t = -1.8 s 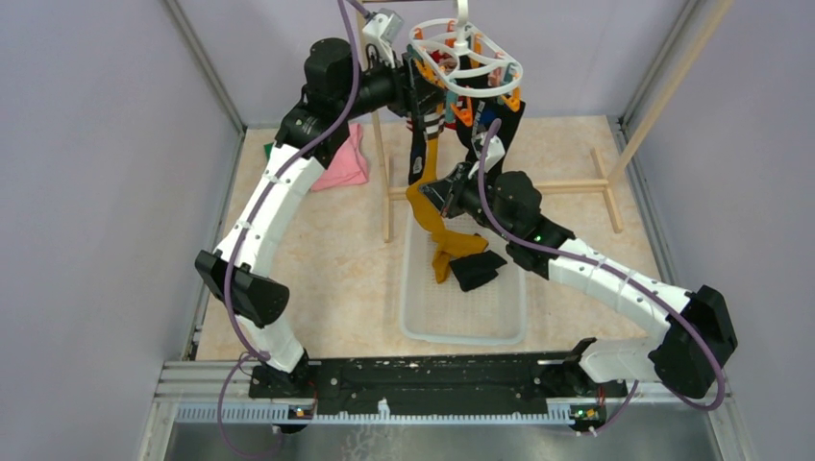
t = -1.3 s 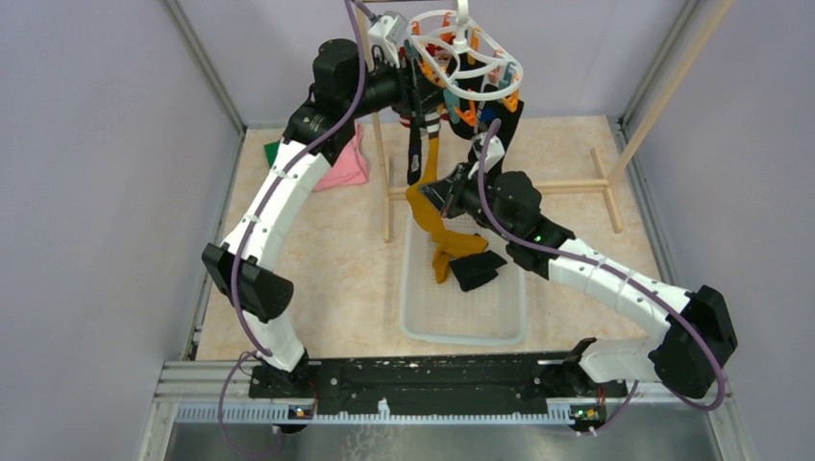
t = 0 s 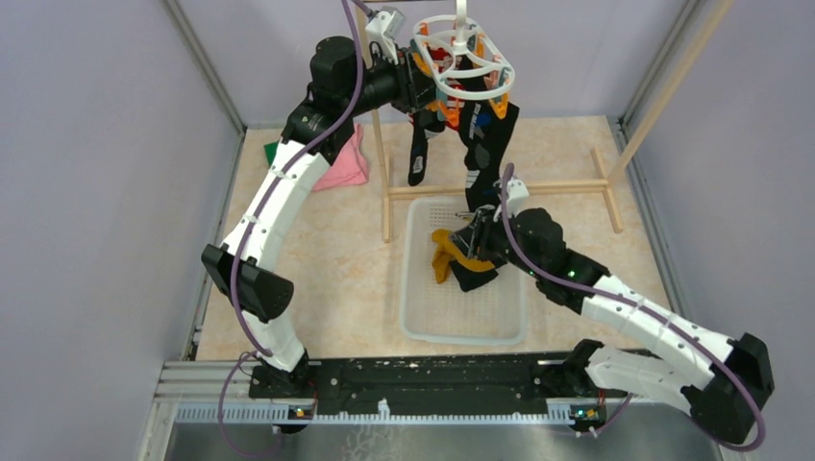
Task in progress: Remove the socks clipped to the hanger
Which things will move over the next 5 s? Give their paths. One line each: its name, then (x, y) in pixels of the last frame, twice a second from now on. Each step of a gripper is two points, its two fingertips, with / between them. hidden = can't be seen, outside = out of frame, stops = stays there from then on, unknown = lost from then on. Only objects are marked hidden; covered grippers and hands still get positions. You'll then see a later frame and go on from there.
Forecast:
white round clip hanger: (463, 65) (463, 65) (464, 65) (463, 66) (460, 67) (447, 66) (442, 61) stops
black sock with blue and grey patches: (488, 158) (488, 158) (489, 159) (488, 162) (471, 168) (421, 189) (400, 192) stops
plain black sock: (471, 108) (471, 108) (471, 108) (469, 109) (468, 112) (469, 113) (469, 108) (468, 113) (467, 119) (467, 125) (468, 129)
red and white striped sock: (442, 92) (442, 92) (443, 92) (443, 92) (454, 97) (488, 106) (503, 114) (500, 122) (499, 120) stops
red and white striped sock: (419, 97) (419, 97) (420, 97) (419, 97) (432, 102) (475, 110) (488, 104) (490, 112) hidden hidden hidden
black sock with blue and grey patches: (420, 136) (420, 136) (420, 136) (421, 135) (425, 132) (439, 130) (453, 126) (450, 131) (447, 133) (444, 136) (444, 124)
robot's left gripper: (441, 85)/(446, 87) (441, 85)/(446, 87) (433, 88)/(451, 95) (412, 95)/(440, 108) (386, 132)/(406, 149) (392, 169)/(405, 187) (389, 182)/(398, 206) (387, 200)/(396, 225) (392, 208)/(392, 208) stops
robot's right gripper: (450, 235)/(462, 231) (465, 231)/(500, 224) (474, 256)/(510, 248) (483, 172)/(519, 165) (477, 161)/(477, 161) (409, 195)/(410, 195) (388, 195)/(388, 195) (390, 195)/(390, 195) (394, 192)/(402, 186) (411, 106)/(434, 97) (406, 100)/(426, 93)

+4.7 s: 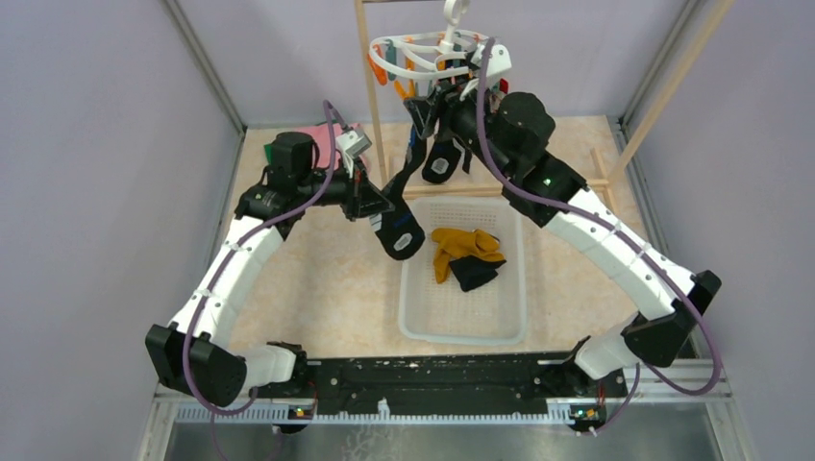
white round clip hanger: (434, 59) (438, 57) (436, 55) (438, 56) (437, 57) (437, 62) (443, 65) (453, 66) (460, 64) (454, 66) (425, 58)
black sock with blue and grey patches: (404, 194) (404, 192) (404, 190) (411, 197) (428, 235) (438, 260) (445, 272) (452, 280) stops
plain black sock: (466, 127) (468, 130) (467, 132) (463, 130) (463, 131) (463, 130) (469, 128) (475, 127) (474, 126) (474, 140) (439, 155)
red and white striped sock: (497, 117) (498, 115) hidden (499, 106) (500, 104) (494, 111) (488, 110) (470, 111) (456, 112) (465, 112) (479, 124)
red and white striped sock: hidden hidden hidden hidden hidden hidden hidden (451, 107) (423, 108) (446, 109) (472, 118)
black sock with blue and grey patches: (443, 138) (444, 124) (441, 133) (442, 125) (442, 127) (437, 130) (434, 133) stops
robot's left gripper: (394, 205)/(394, 205) (394, 204)/(394, 204) (394, 201)/(394, 201) (407, 206)/(407, 206) (437, 235)/(439, 239) (422, 231)/(435, 257) (415, 200)/(431, 226) (409, 192)/(425, 214) (401, 191)/(415, 210) (398, 190)/(412, 208) (394, 188)/(407, 203)
robot's right gripper: (406, 98)/(429, 90) (408, 99)/(425, 92) (412, 85)/(430, 78) (416, 83)/(420, 81) (411, 86)/(415, 84) (403, 134)/(441, 119) (464, 167)/(503, 157) (461, 148)/(494, 137) (477, 115)/(477, 115) (485, 125)/(486, 125) (438, 162)/(438, 162)

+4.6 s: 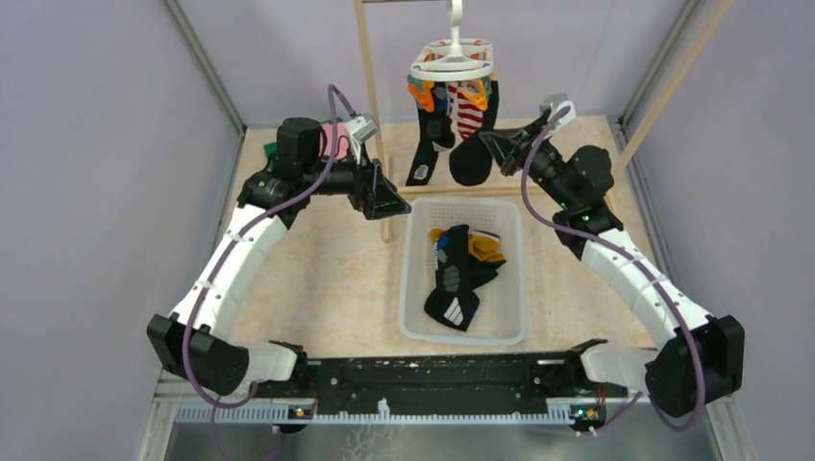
white round clip hanger: (452, 66) (425, 58) (425, 58) (426, 57) (426, 57) (426, 56) (426, 55) (425, 55) (420, 59) (418, 59) (427, 63)
plain black sock: (474, 144) (438, 153) (433, 149) (430, 149) (430, 151) (430, 154) (430, 158) (430, 159) (421, 191) (432, 249) (438, 276)
red and white striped sock: (467, 112) (479, 125) (479, 129) (480, 132) (483, 133) (486, 135) (484, 147) (485, 148) (484, 147) (480, 140) (478, 116)
red and white striped sock: (452, 110) (471, 119) (468, 122) (467, 124) (467, 124) (468, 125) (465, 133) (467, 133) (464, 134) (462, 126) (460, 111)
robot's left gripper: (397, 190)/(410, 207) (396, 187)/(407, 203) (402, 182)/(412, 197) (407, 182)/(418, 199) (415, 178)/(421, 192) (423, 180)/(423, 180) (423, 186)/(423, 186) (423, 186)/(423, 186) (423, 188)/(423, 188) (449, 248)/(449, 248) (434, 250)/(439, 278)
robot's right gripper: (480, 132)/(480, 131) (424, 159)/(424, 158) (414, 159)/(415, 159) (419, 165)/(419, 165) (422, 169)/(423, 169) (434, 153)/(458, 141) (440, 102)/(464, 95) (441, 88)/(454, 85) (449, 81)/(449, 81) (448, 83)/(451, 83) (450, 129)/(477, 123)

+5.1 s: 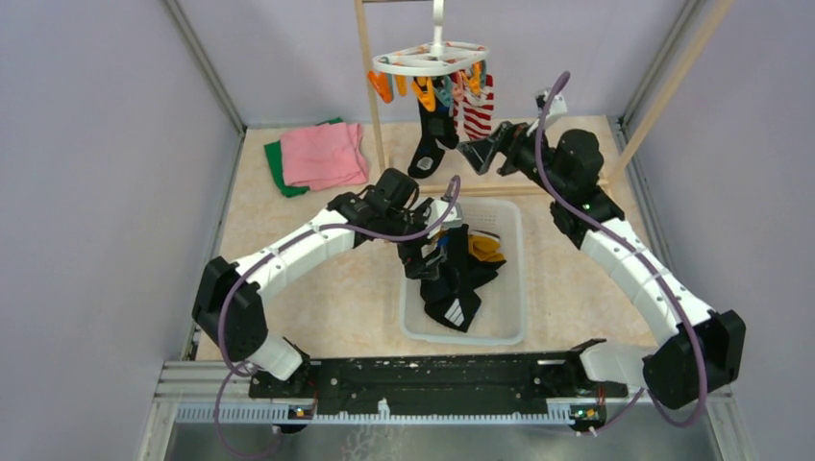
white round clip hanger: (430, 65) (435, 66) (437, 65) (439, 64) (470, 58) (483, 55) (467, 53) stops
red and white striped sock: (478, 108) (465, 112) (499, 97) (540, 82) (595, 76) (585, 100) (522, 153) (484, 177) (467, 180) stops
red and white striped sock: (460, 107) (455, 108) (461, 105) (467, 101) (520, 115) (527, 108) hidden (507, 140) (512, 137) (517, 134) (511, 137)
black sock with blue and grey patches: (433, 132) (422, 135) (427, 134) (433, 134) (488, 128) (509, 126) (476, 137) hidden hidden (498, 143) (494, 144)
robot's left gripper: (432, 245)/(438, 277) (418, 237)/(426, 271) (407, 236)/(415, 270) (405, 232)/(414, 266) (404, 229)/(414, 263) (410, 204)/(421, 238) (421, 207)/(431, 239) (435, 210)/(442, 238) (449, 178)/(456, 203) (457, 172)/(458, 184) (458, 183)/(458, 183)
robot's right gripper: (460, 143)/(489, 137) (469, 115)/(496, 106) (460, 97)/(460, 97) (525, 67)/(525, 67) (625, 57)/(625, 57) (588, 73)/(588, 73) (518, 148)/(518, 148) (474, 174)/(474, 174) (459, 169)/(459, 168) (457, 167)/(457, 167) (465, 156)/(476, 156)

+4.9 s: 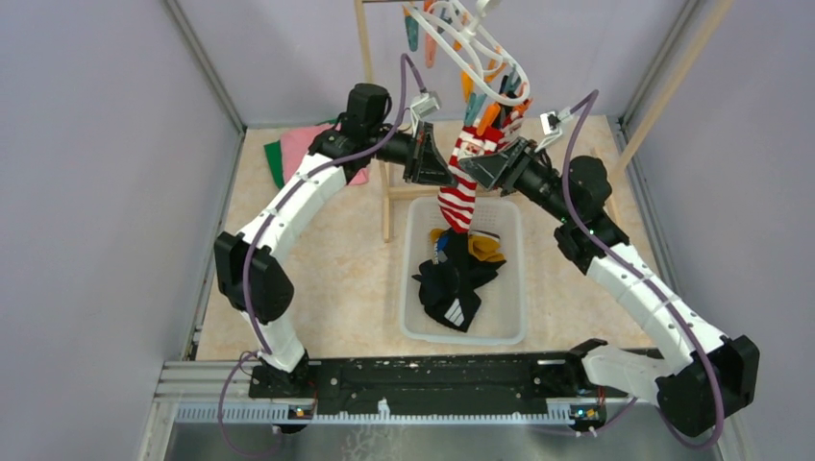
red and white striped sock: (463, 178) (465, 172) (460, 191) (453, 213) (449, 234) (446, 247) (444, 255) stops
red and white striped sock: (512, 134) (508, 155) (508, 153) (507, 151) (509, 148) (513, 143) (514, 138) (501, 145) (475, 163) (460, 169) (459, 169)
robot's left gripper: (458, 183)/(458, 183) (458, 178)/(458, 178) (457, 177)/(457, 177) (453, 187)/(453, 187) (451, 229)/(451, 229) (446, 220)/(450, 237) (442, 215)/(447, 241) (444, 213)/(449, 238) (446, 193)/(454, 221) (449, 174)/(460, 202) (459, 185)/(459, 185)
robot's right gripper: (460, 160)/(469, 160) (478, 115)/(490, 116) (488, 100)/(497, 101) (487, 101)/(488, 101) (484, 103)/(489, 103) (504, 151)/(523, 151) (503, 139)/(510, 139) (507, 129)/(507, 129) (467, 164)/(467, 164) (450, 158)/(451, 157) (457, 167)/(468, 164)

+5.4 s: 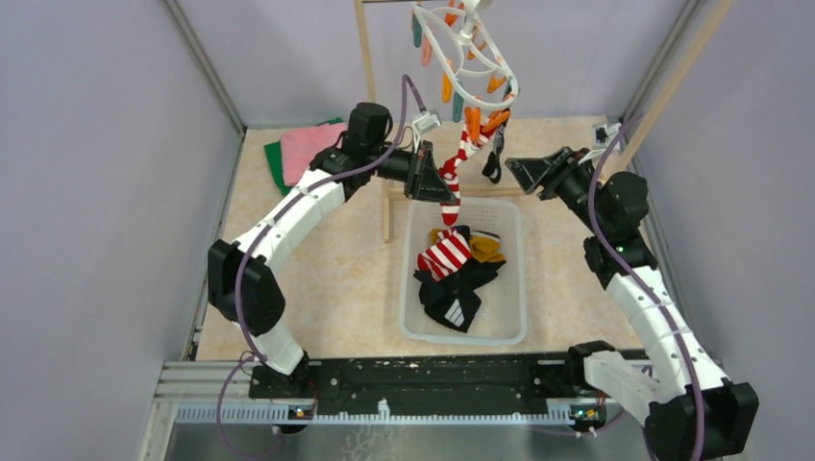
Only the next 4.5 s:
white round clip hanger: (466, 57) (467, 59) (465, 57) (471, 58) (475, 56) (478, 56) (481, 57) (484, 60) (495, 64) (478, 62)
red and white striped sock: (458, 168) (452, 167) (447, 173) (450, 170) (449, 198) (448, 224) (448, 238) (444, 237) stops
black sock with blue and grey patches: (495, 148) (493, 148) (492, 149) (492, 150) (492, 151) (495, 151) (498, 150) (501, 149) (509, 144) (481, 168)
robot's left gripper: (457, 199)/(457, 199) (450, 198)/(450, 198) (447, 208)/(447, 208) (446, 206)/(446, 206) (447, 214)/(447, 214) (448, 246)/(448, 246) (433, 235)/(439, 261) (433, 229)/(436, 258) (432, 207)/(439, 235) (440, 188)/(449, 214)
robot's right gripper: (508, 159)/(521, 159) (490, 131)/(502, 121) (489, 118)/(491, 108) (491, 114)/(491, 108) (489, 107)/(489, 107) (487, 120)/(496, 110) (503, 156)/(534, 148) (493, 148)/(503, 144) (499, 139)/(499, 139) (472, 170)/(472, 169)

